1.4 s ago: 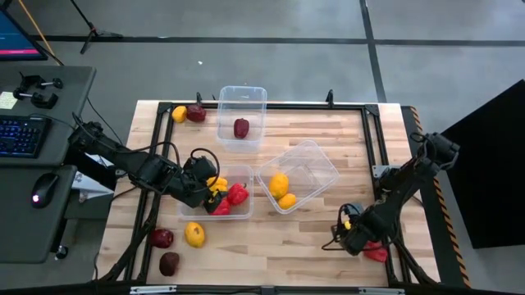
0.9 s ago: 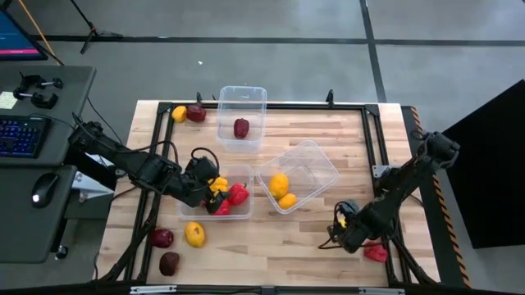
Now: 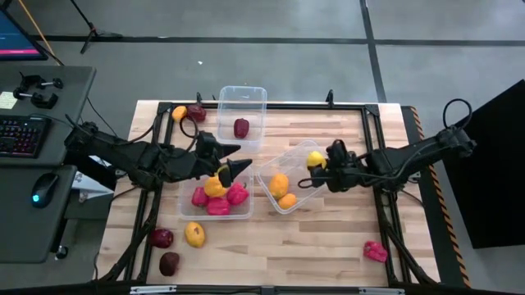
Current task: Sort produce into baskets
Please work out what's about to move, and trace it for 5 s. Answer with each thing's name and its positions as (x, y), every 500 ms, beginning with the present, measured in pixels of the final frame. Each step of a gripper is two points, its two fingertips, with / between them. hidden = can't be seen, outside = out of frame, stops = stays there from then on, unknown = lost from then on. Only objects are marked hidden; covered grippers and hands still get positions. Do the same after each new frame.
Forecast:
bright yellow lemon: (316, 161) (311, 170) (305, 179) (301, 183) (305, 175) (308, 177) (308, 183) (311, 189) stops
robot's left gripper: (241, 147)/(251, 160) (241, 135)/(252, 151) (233, 126)/(239, 147) (230, 123)/(236, 142) (231, 121)/(238, 137) (237, 124)/(245, 140) (239, 127)/(244, 146) (219, 133)/(224, 152) (194, 187)/(196, 203) (167, 258)/(164, 283) (170, 253)/(167, 276)
robot's right gripper: (310, 167)/(321, 161) (299, 158)/(310, 153) (290, 175)/(301, 169) (294, 180)/(306, 173) (313, 180)/(318, 175) (324, 177)/(324, 177) (328, 184)/(328, 184) (323, 200)/(323, 200) (312, 179)/(312, 179) (313, 173)/(313, 173) (315, 173)/(315, 173)

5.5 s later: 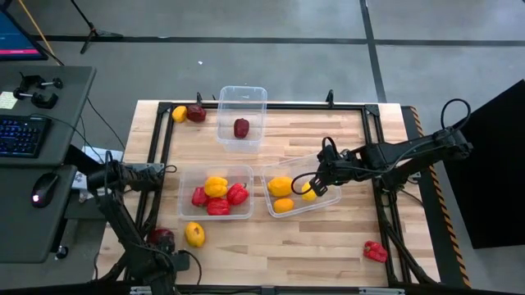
dark red apple: hidden (190, 197) (222, 116) (238, 114) (244, 125) (250, 134) (251, 130) stops
dark red apple: (196, 113) (196, 113) hidden (196, 113) (196, 113) (196, 113) (196, 113) (196, 114) (197, 115) (215, 120) (238, 127)
robot's left gripper: (169, 256)/(169, 275) (196, 190)/(199, 208) (222, 110)/(231, 123) (235, 109)/(245, 118) (235, 102)/(248, 113) (218, 101)/(232, 114) (182, 96)/(201, 102) (186, 111)/(203, 115) (188, 113)/(205, 116) (188, 92)/(202, 94) (219, 98)/(232, 101)
robot's right gripper: (316, 173)/(316, 173) (316, 173)/(316, 173) (300, 161)/(300, 161) (293, 156)/(293, 156) stops

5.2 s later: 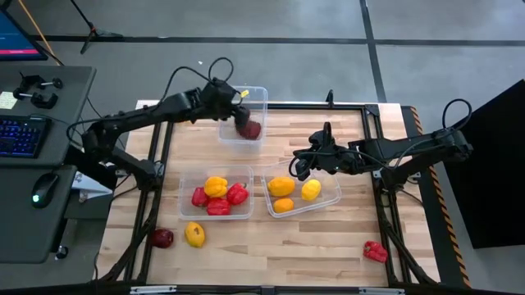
dark red apple: (253, 129) (254, 118) stops
red bell pepper: (375, 252) (375, 252) (375, 252) (375, 252) (376, 254) (377, 261) (380, 269) (346, 268) (267, 202) (225, 192) (225, 195)
robot's left gripper: (236, 107)/(248, 113) (226, 130)/(233, 141) (223, 148)/(230, 163) (223, 139)/(231, 153) (224, 140)/(232, 154) (224, 141)/(232, 155) (224, 141)/(232, 155) (194, 106)/(202, 119) (195, 112)/(204, 125) (196, 117)/(203, 130) (197, 119)/(203, 132)
robot's right gripper: (293, 152)/(293, 152) (297, 153)/(297, 153) (300, 172)/(300, 172) (348, 230)/(351, 219) (370, 255)/(379, 238) (366, 265)/(375, 249) (375, 278)/(382, 262) (353, 280)/(354, 273) (260, 194)/(260, 185) (218, 196)/(220, 190) (212, 192)/(214, 178)

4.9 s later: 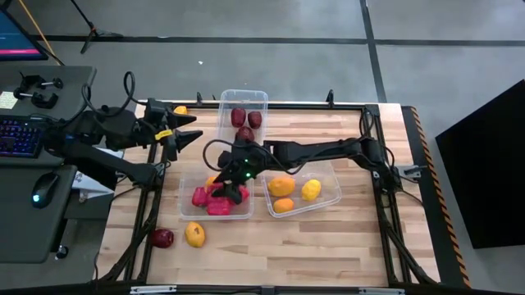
red bell pepper: (221, 193) (238, 201) stops
blemished yellow lemon: (194, 234) (194, 234) (194, 234) (194, 234) (194, 234) (194, 234) (201, 236) (248, 197) (291, 171) (295, 171) (307, 178)
robot's left gripper: (197, 118)/(203, 131) (198, 121)/(204, 135) (233, 171)/(236, 187) (214, 232)/(201, 248) (200, 239)/(185, 247) (202, 230)/(187, 237) (198, 251)/(187, 258) (246, 192)/(244, 208) (290, 164)/(293, 178) (293, 163)/(298, 180) (278, 167)/(281, 189)
robot's right gripper: (212, 196)/(213, 186) (235, 184)/(237, 165) (285, 181)/(290, 161) (309, 201)/(314, 182) (296, 208)/(300, 192) (294, 203)/(297, 188) (294, 204)/(297, 188) (294, 203)/(298, 187) (312, 189)/(310, 169) (326, 187)/(322, 164) (328, 168)/(326, 148)

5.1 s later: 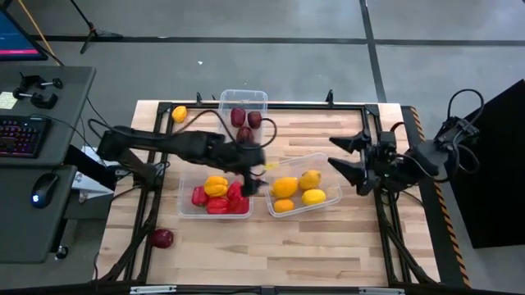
small golden lemon: (180, 114) hidden hidden (180, 114) (180, 114) (181, 114) (186, 115) (193, 77) (258, 130) (295, 166) (303, 175)
robot's left gripper: (264, 160)/(268, 183) (192, 115)/(209, 127) (176, 115)/(195, 116) (183, 114)/(200, 111) (174, 107)/(191, 111) (173, 113)/(190, 118) (178, 116)/(192, 121) (182, 84)/(191, 85) (257, 110)/(263, 119) (308, 184)/(309, 196) (306, 177)/(309, 190)
robot's right gripper: (330, 159)/(330, 140) (322, 122)/(329, 109) (315, 100)/(326, 94) (315, 98)/(327, 91) (316, 101)/(329, 94) (316, 104)/(329, 97) (316, 104)/(329, 98) (317, 103)/(329, 95) (315, 118)/(317, 105) (333, 119)/(327, 109) (329, 129)/(325, 117)

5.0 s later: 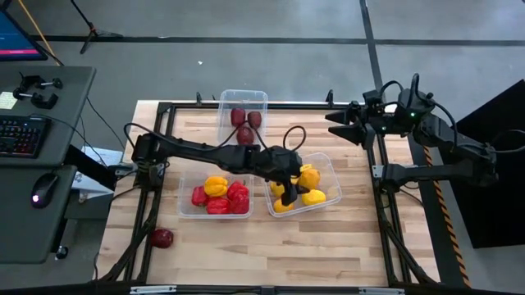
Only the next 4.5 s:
small golden lemon: (303, 175) (298, 199) stops
dark red apple: (162, 238) (162, 238) (162, 238) hidden hidden hidden (180, 213) (220, 135) (245, 110) (249, 117)
robot's left gripper: (306, 177)/(309, 190) (294, 164)/(299, 182) (228, 212)/(230, 236) (163, 229)/(162, 254) (164, 224)/(160, 246) (162, 226)/(160, 247) (171, 243)/(171, 255) (211, 131)/(221, 138) (241, 106)/(249, 111) (238, 104)/(250, 110)
robot's right gripper: (329, 129)/(325, 117) (339, 124)/(336, 109) (337, 126)/(335, 112) (321, 128)/(321, 116) (311, 131)/(312, 120) (311, 131)/(312, 121) (311, 132)/(313, 121) (310, 129)/(313, 117) stops

